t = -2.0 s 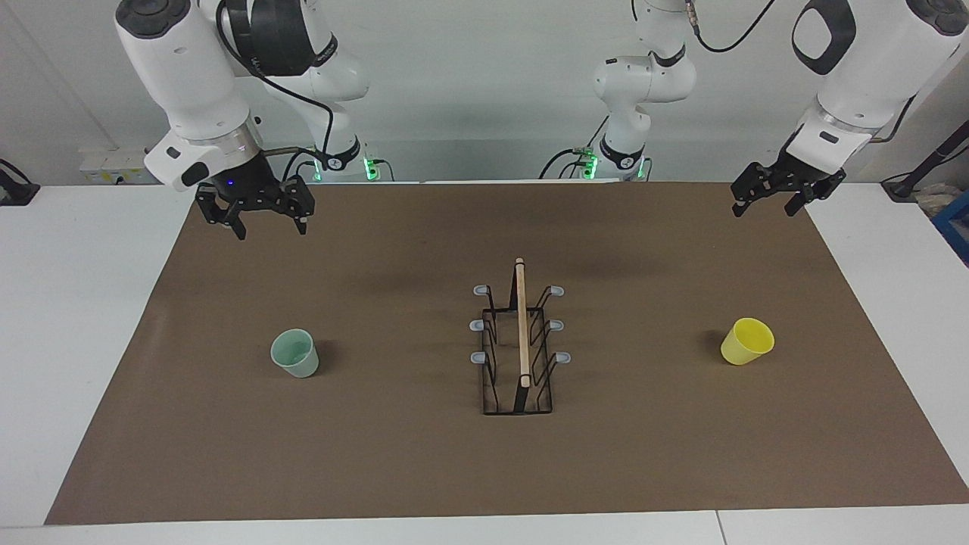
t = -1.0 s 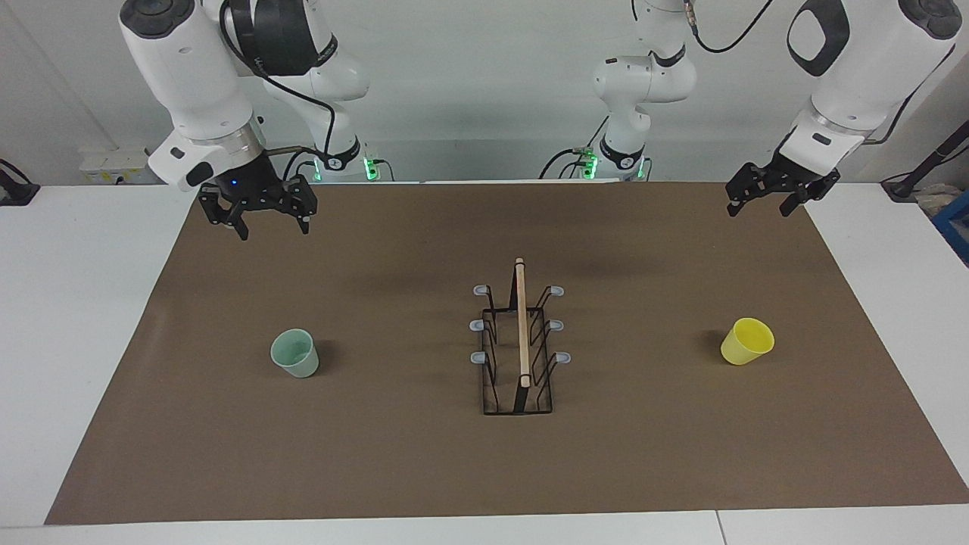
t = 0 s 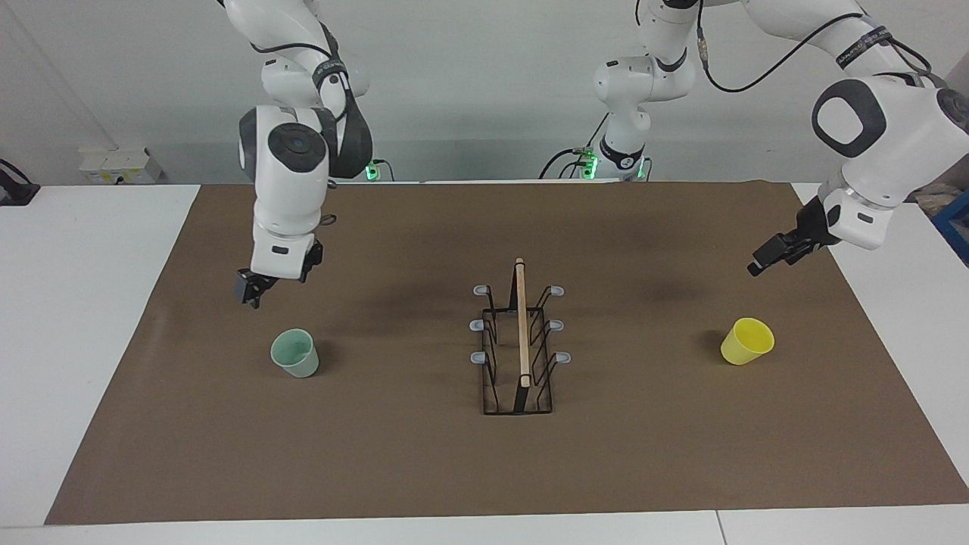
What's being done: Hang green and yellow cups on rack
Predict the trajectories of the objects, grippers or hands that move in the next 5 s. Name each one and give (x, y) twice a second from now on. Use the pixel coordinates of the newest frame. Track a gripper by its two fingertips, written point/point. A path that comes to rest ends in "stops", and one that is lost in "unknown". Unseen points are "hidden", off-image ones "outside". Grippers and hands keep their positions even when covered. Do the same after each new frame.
yellow cup: (746, 341) (746, 341) (746, 341) (746, 341) (746, 341) (746, 341) (746, 341) (745, 341) (727, 350) (714, 347) (693, 321)
robot's left gripper: (754, 271)/(787, 261) (778, 314)/(789, 288) (818, 359)/(810, 324) (820, 361)/(796, 324) (798, 348)/(770, 312) (776, 348)/(743, 317) (759, 363)/(723, 334) (758, 366)/(722, 337) (732, 378)/(705, 357) (730, 376)/(704, 356) (705, 349)/(688, 332)
robot's right gripper: (254, 302)/(297, 280) (278, 342)/(308, 315) (304, 363)/(317, 332) (319, 377)/(325, 344) (322, 381)/(324, 349) (321, 380)/(322, 348) (316, 377)/(316, 343) (314, 375)/(314, 341) (308, 376)/(306, 342) stops

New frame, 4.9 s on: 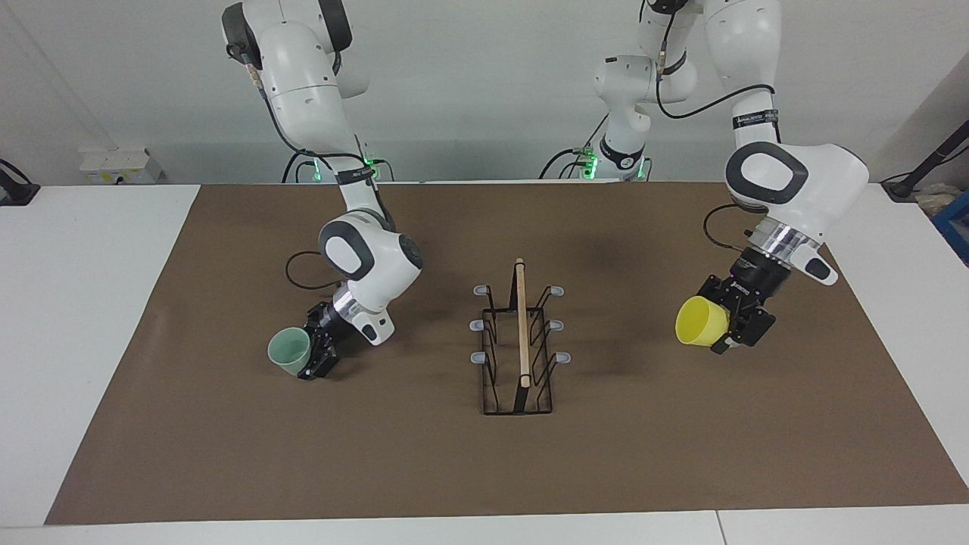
green cup: (292, 351) (289, 350) (285, 349) (281, 348) (276, 347) (274, 339) (291, 320) (326, 293) (370, 268) (404, 246) (426, 230)
yellow cup: (703, 322) (652, 313) (602, 296) (569, 283) (558, 290) (550, 307) stops
robot's left gripper: (716, 353)/(696, 334) (646, 340)/(650, 323) (593, 329)/(607, 312) (565, 302)/(581, 285) (553, 297)/(577, 274) (548, 297)/(574, 275) (582, 305)/(616, 284) (654, 307)/(695, 290) (722, 270)/(768, 262) (765, 230)/(815, 229) (757, 219)/(808, 220)
robot's right gripper: (302, 377)/(300, 343) (299, 378)/(296, 345) (295, 374)/(293, 350) (295, 374)/(292, 350) (289, 376)/(286, 351) (286, 366)/(286, 340) (310, 348)/(312, 323) (338, 319)/(348, 296) (380, 294)/(398, 272) (405, 269)/(428, 244) (429, 248)/(455, 219)

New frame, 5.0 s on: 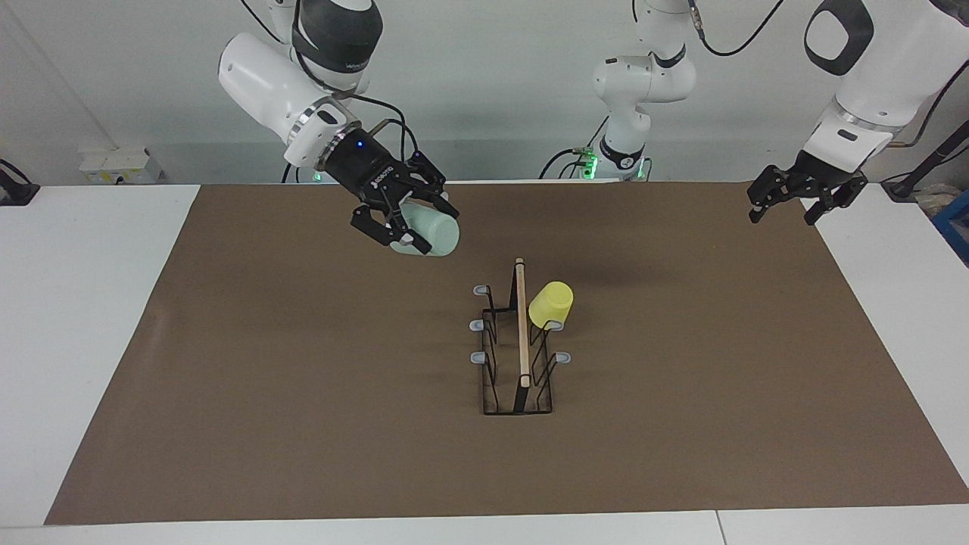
green cup: (425, 230) (429, 220) (431, 218) (448, 229) (470, 247) (475, 261) (480, 267) (491, 277) (498, 273) (491, 275) (499, 288)
robot's right gripper: (429, 249)/(454, 220) (432, 234)/(459, 203) (431, 235)/(457, 200) (446, 237)/(469, 201) (473, 255)/(494, 225) (475, 272)/(494, 244) (482, 278)/(500, 250) (494, 290)/(511, 262) (500, 285)/(519, 257) (493, 288)/(514, 260) (500, 304)/(520, 276)

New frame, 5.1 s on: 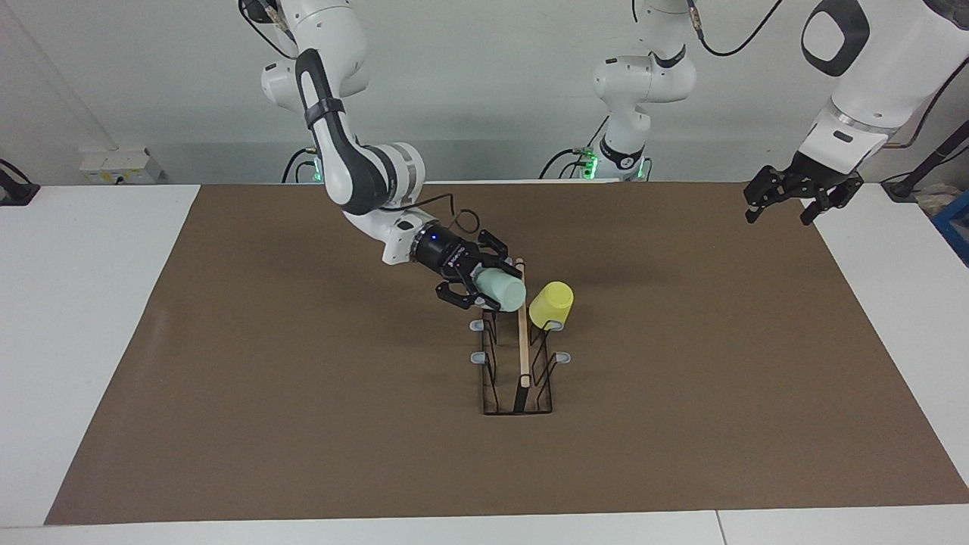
green cup: (500, 289) (509, 283) (497, 278) (488, 278) (489, 278) (488, 283) (483, 298) stops
robot's right gripper: (501, 305)/(521, 277) (510, 300)/(528, 272) (500, 293)/(517, 265) (477, 279)/(493, 253) (469, 277)/(486, 251) (476, 279)/(494, 254) (474, 282)/(499, 245) (475, 286)/(502, 251) (446, 280)/(471, 242) (394, 246)/(405, 207) (383, 228)/(394, 185)

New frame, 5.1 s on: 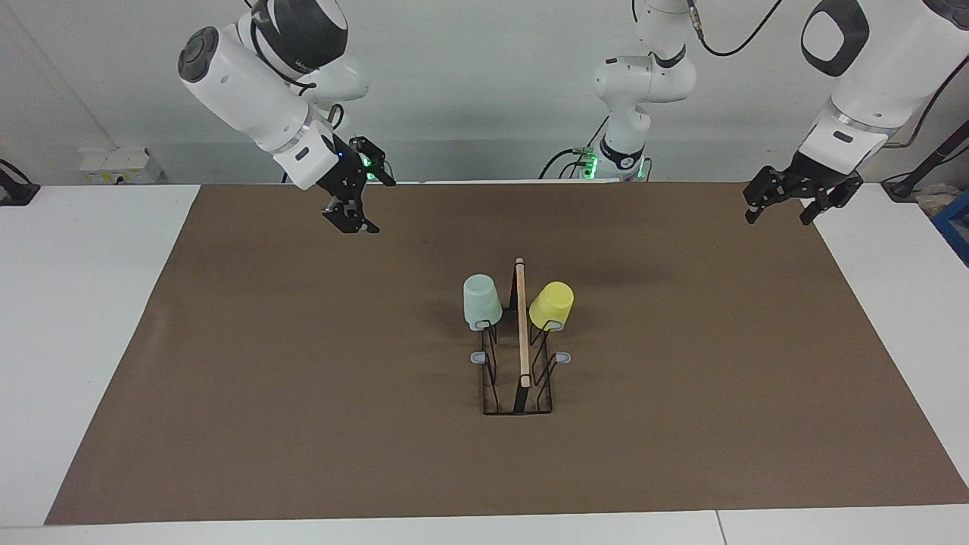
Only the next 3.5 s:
robot's right gripper: (375, 230)/(391, 187) (324, 229)/(358, 196) (330, 210)/(376, 193) (294, 214)/(342, 202) (285, 216)/(333, 211) (267, 219)/(317, 219) (271, 219)/(323, 221) (260, 228)/(312, 230)

